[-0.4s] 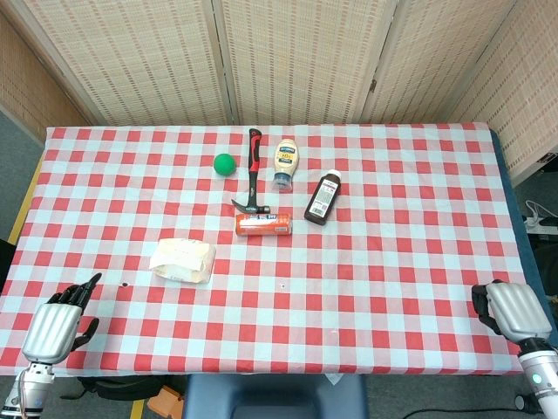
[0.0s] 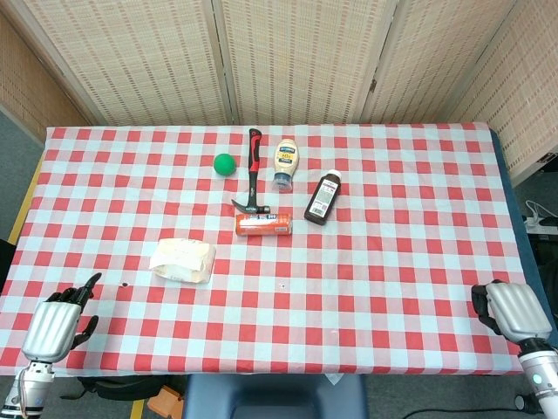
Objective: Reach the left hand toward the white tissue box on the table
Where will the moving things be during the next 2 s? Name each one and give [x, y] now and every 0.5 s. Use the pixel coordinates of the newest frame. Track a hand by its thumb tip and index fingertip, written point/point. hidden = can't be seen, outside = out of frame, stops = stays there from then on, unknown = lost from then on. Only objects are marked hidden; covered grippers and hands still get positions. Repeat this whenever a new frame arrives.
white tissue sheet: [184, 259] [184, 259] [184, 259] [184, 259] [161, 264]
left robot hand: [95, 317]/[100, 274] [136, 297]/[141, 259] [163, 284]/[168, 255] [174, 269]/[175, 257] [136, 268]/[138, 260]
right robot hand: [480, 316]/[478, 311] [482, 315]/[479, 309] [491, 311]/[487, 304] stops

